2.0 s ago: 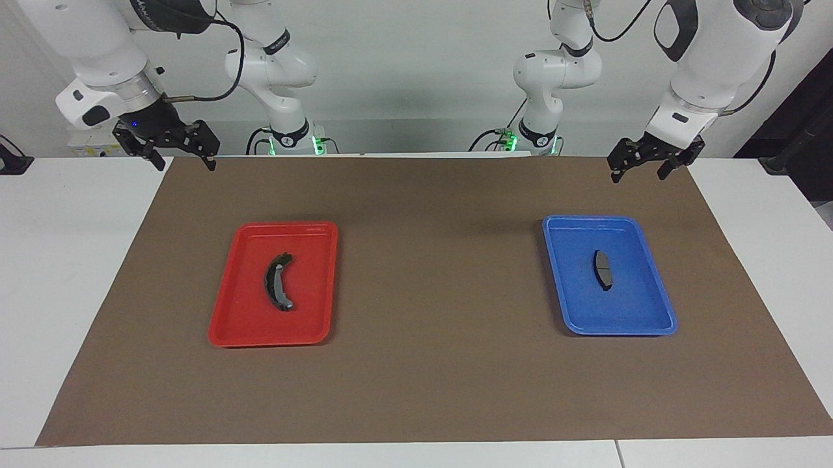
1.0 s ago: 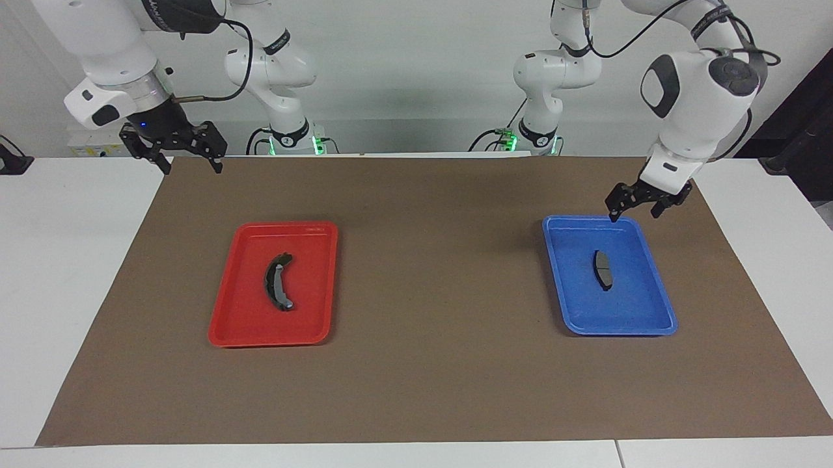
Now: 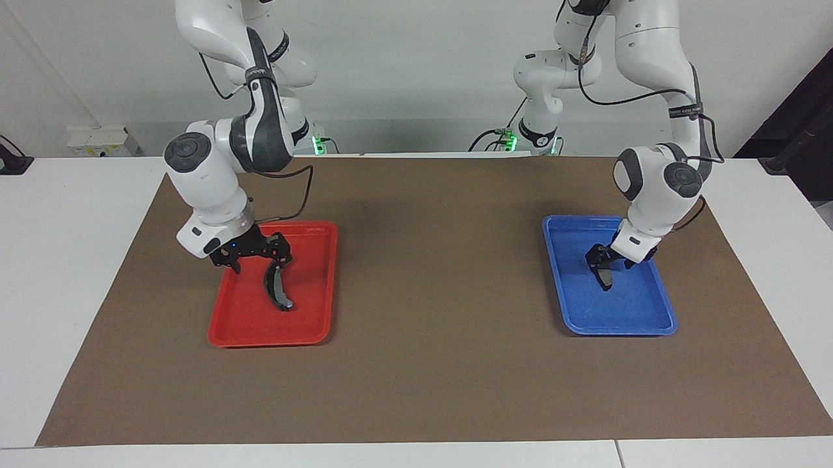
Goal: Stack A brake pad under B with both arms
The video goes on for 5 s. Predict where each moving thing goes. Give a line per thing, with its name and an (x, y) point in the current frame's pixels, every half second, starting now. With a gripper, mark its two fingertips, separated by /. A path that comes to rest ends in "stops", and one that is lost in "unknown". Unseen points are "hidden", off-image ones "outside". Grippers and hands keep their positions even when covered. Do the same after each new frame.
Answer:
small dark brake pad: (603, 269) (604, 270) (607, 270) (608, 268) (603, 268) (489, 258) (442, 270) (423, 276) stops
long curved brake pad: (279, 282) (279, 282) (279, 282) (279, 282) (279, 282) (279, 282) (269, 274) (266, 265) (271, 260) (279, 259) (287, 257)
robot's left gripper: (594, 271)/(627, 268) (591, 275)/(622, 272) (599, 274)/(614, 273) (602, 270)/(616, 269) (594, 269)/(609, 268) (481, 260)/(497, 258) (422, 278)/(437, 276) (414, 280)/(429, 279) (414, 284)/(428, 282) (410, 285)/(435, 282) (427, 281)/(464, 274)
robot's right gripper: (239, 270)/(279, 266) (254, 282)/(291, 278) (261, 285)/(292, 280) (263, 286)/(290, 281) (264, 284)/(287, 280) (267, 283)/(283, 280) (259, 277)/(275, 273) (254, 265)/(271, 261) (259, 260)/(276, 255) (267, 260)/(284, 254) (269, 257)/(287, 251)

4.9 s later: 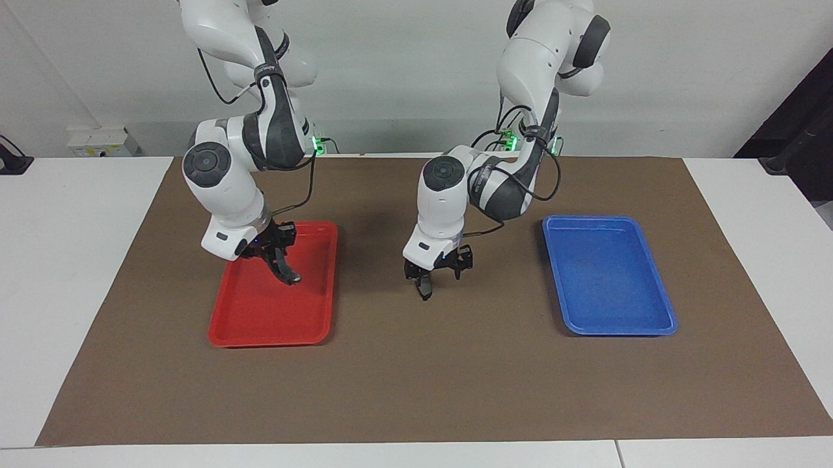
long curved brake pad: (280, 257) (311, 254) (391, 255) (411, 266) (424, 277) stops
robot's left gripper: (420, 286)/(455, 279) (478, 247)/(519, 240) (599, 196)/(644, 192) (634, 177)/(681, 174) (632, 179)/(678, 175) stops
robot's right gripper: (267, 258)/(284, 253) (298, 255)/(315, 249) (376, 251)/(393, 248) (410, 275)/(426, 271) (412, 280)/(427, 277) (411, 282)/(426, 279) (409, 282)/(424, 278) (409, 279)/(424, 276) (404, 276)/(426, 271) (380, 263)/(418, 258) (271, 234)/(314, 233)

